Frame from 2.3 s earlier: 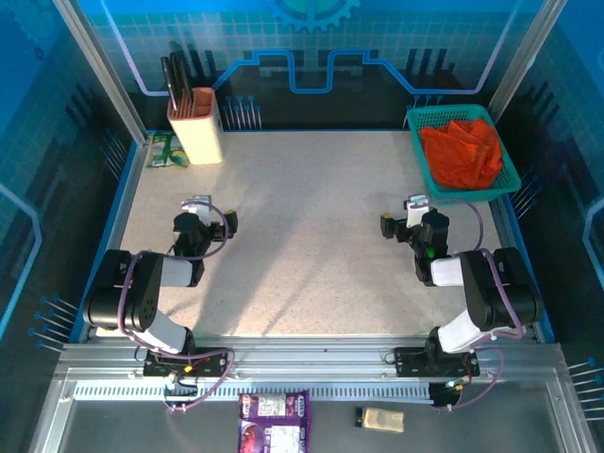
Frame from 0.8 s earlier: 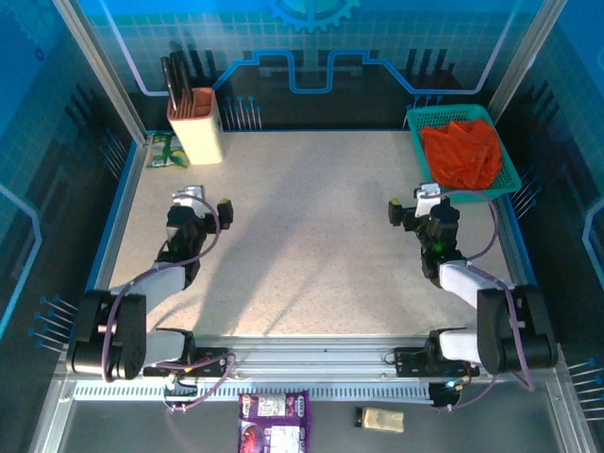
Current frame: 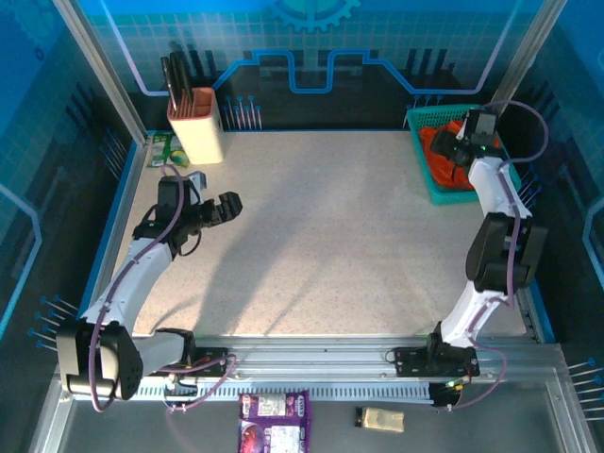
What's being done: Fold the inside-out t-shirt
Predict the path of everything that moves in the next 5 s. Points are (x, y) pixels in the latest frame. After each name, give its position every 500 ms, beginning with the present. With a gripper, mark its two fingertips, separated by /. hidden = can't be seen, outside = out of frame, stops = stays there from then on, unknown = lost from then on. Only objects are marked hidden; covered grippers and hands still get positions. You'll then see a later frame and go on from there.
orange t-shirt: (462, 153) (462, 153) (458, 153) (468, 152) (466, 149) (449, 92) (333, 151) (316, 211) (318, 223) (318, 222) (308, 206)
robot's left gripper: (208, 212)/(236, 202) (217, 223)/(243, 209) (215, 231)/(241, 216) (214, 237)/(240, 222) (209, 236)/(236, 221) (210, 216)/(237, 203) (212, 195)/(239, 186) (238, 221)/(257, 215) (251, 248)/(268, 244) (260, 249)/(268, 247) (246, 228)/(246, 227)
robot's right gripper: (437, 143)/(458, 152) (429, 141)/(450, 149) (430, 160)/(444, 165) (452, 161)/(455, 164) (456, 145)/(457, 146) (452, 69)/(454, 70) (340, 115)/(341, 115) (366, 193)/(379, 196) (333, 219)/(351, 216) (325, 208)/(338, 204) (354, 189)/(355, 189)

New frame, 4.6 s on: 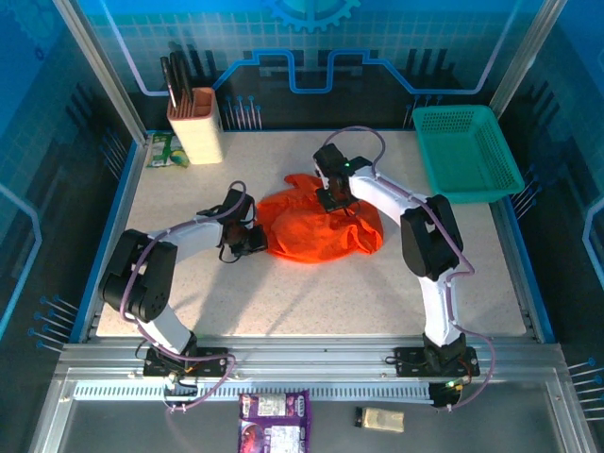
orange t-shirt: (318, 222) (305, 203) (293, 183) (288, 173) (306, 215) (310, 226) (311, 225) (324, 220) (330, 217) stops
robot's left gripper: (262, 248)/(265, 247) (237, 213)/(237, 213) (169, 134)/(170, 134) (155, 98)/(155, 98) (228, 145)/(239, 141) (262, 216)/(275, 214) (265, 253)/(277, 251) (262, 218)/(273, 214) (263, 195)/(273, 192) (258, 217)/(269, 216) (279, 264)/(284, 276)
robot's right gripper: (329, 206)/(335, 204) (364, 177)/(365, 177) (422, 149)/(423, 149) (438, 141)/(439, 141) (411, 180)/(424, 184) (355, 198)/(367, 200) (320, 198)/(331, 200) (358, 208)/(367, 214) (345, 213)/(356, 216) (320, 259)/(327, 250) (348, 258)/(354, 247)

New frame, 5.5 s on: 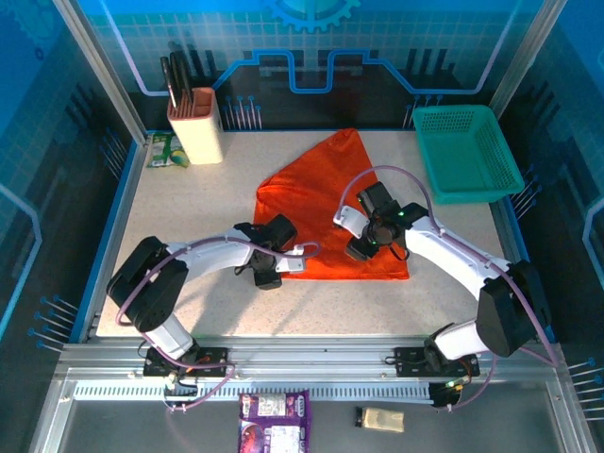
robot's left gripper: (270, 268)/(273, 282) (271, 262)/(271, 263) (274, 261)/(274, 261) (274, 259)/(274, 259) (272, 257)/(272, 257) (273, 256)/(273, 258) (308, 238)/(314, 257) (324, 231)/(334, 250) (329, 238)/(329, 239) (350, 202)/(350, 202) (348, 201)/(348, 201)
robot's right gripper: (351, 250)/(359, 238) (346, 254)/(352, 241) (324, 276)/(328, 261) (320, 264)/(323, 254) (345, 258)/(346, 257) (355, 259)/(355, 258) (339, 247)/(339, 246) (333, 245)/(334, 245) (347, 236)/(347, 235) (367, 198)/(372, 196) (339, 261)/(339, 260)

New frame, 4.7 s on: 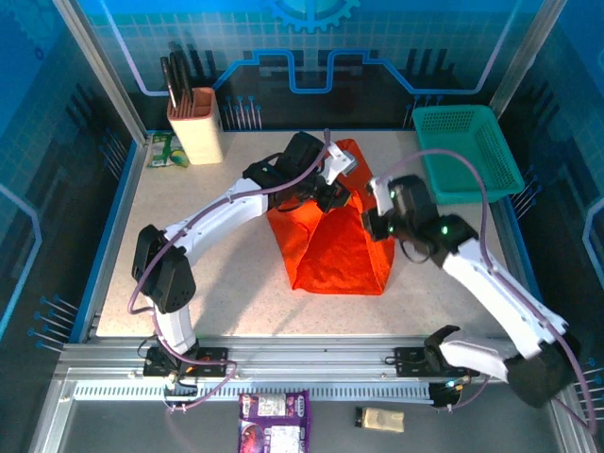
orange t-shirt: (334, 224) (335, 224) (331, 228) (327, 227) (327, 224) (322, 222) (304, 223) (292, 236) (293, 238) (293, 238) (294, 220)
robot's left gripper: (349, 197)/(349, 197) (347, 203)/(347, 203) (346, 204)/(346, 204) (338, 204)/(338, 205) (323, 183)/(323, 183) (281, 205)/(281, 205) (224, 208)/(224, 207) (202, 202)/(202, 202) (216, 203)/(216, 203) (214, 201)/(214, 201) (200, 155)/(200, 155)
robot's right gripper: (365, 216)/(369, 214) (327, 255)/(327, 255) (312, 204)/(318, 204) (306, 207)/(324, 209) (319, 231)/(320, 231) (320, 211)/(321, 211) (370, 176)/(370, 176) (403, 226)/(410, 228) (333, 270)/(346, 268) (345, 282)/(345, 282) (382, 195)/(383, 195)

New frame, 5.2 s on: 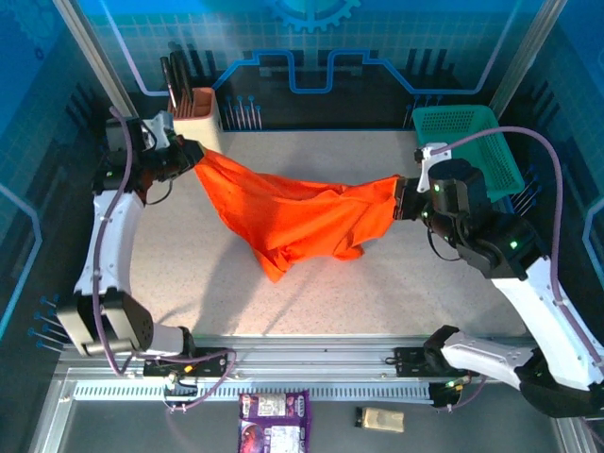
orange t-shirt: (294, 212) (322, 235) (322, 235) (322, 235) (322, 234) (329, 220) (340, 171) (268, 194) (289, 218) (309, 237) (312, 238)
robot's left gripper: (204, 150)/(204, 150) (254, 174)/(264, 172) (254, 209)/(263, 206) (262, 207)/(270, 204) (265, 211)/(272, 208) (266, 196)/(267, 196) (230, 132)/(231, 132) (201, 85)/(201, 85) (325, 159)/(325, 159) (318, 211)/(328, 210) (282, 261)/(293, 260)
robot's right gripper: (399, 182)/(400, 182) (414, 227)/(415, 228) (410, 224)/(410, 224) (409, 224)/(410, 225) (409, 224)/(410, 224) (420, 208)/(421, 208) (530, 124)/(531, 124) (449, 153)/(450, 153) (414, 188)/(415, 188) (397, 205)/(399, 205) (339, 248)/(351, 247)

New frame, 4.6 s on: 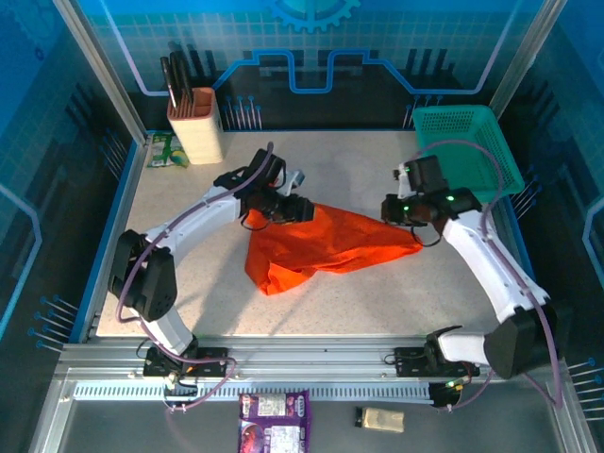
robot's left gripper: (303, 219)/(313, 218) (279, 267)/(290, 267) (274, 275)/(282, 275) (271, 281)/(273, 281) (267, 272)/(269, 272) (278, 244)/(287, 244) (287, 232)/(296, 234) (272, 246)/(281, 244) (273, 245)/(282, 244) (297, 226)/(305, 225) (313, 230)/(320, 229)
robot's right gripper: (384, 212)/(389, 213) (333, 257)/(345, 255) (303, 264)/(319, 255) (300, 270)/(308, 261) (304, 265)/(305, 264) (307, 245)/(307, 244) (305, 239)/(307, 235) (308, 272)/(311, 265) (308, 268)/(308, 267) (321, 236)/(321, 235) (330, 215)/(330, 214)

